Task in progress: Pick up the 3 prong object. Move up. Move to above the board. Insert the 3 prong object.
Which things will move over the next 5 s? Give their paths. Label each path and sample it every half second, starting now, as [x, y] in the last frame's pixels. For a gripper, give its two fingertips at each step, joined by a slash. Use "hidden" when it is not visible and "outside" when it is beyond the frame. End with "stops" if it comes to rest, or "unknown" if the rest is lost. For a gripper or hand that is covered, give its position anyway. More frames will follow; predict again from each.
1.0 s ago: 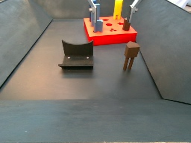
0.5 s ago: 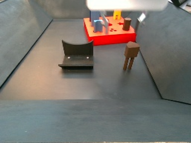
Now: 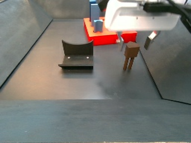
brown three-prong peg: [131, 54] [132, 53] [134, 51] [135, 46] [137, 35] [139, 21] [140, 12] [140, 4] hidden hidden hidden
gripper: [121, 50]/[144, 49] [127, 51]/[137, 50] [128, 51]/[138, 51] [128, 48]/[139, 47] [131, 35]/[142, 34] [132, 18]/[144, 18] outside outside outside outside outside

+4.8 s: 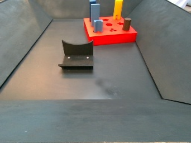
brown three-prong peg: hidden hidden [114, 1] [114, 7] [113, 13] [114, 17] [114, 17] [113, 17] [114, 17] [114, 17] [114, 19]
gripper: outside outside outside outside [108, 9]/[117, 8] [109, 14]/[118, 14] [111, 13]/[119, 13] [109, 14]/[117, 14] [110, 14]/[118, 14] [111, 14]/[119, 14] [110, 16]/[118, 16]

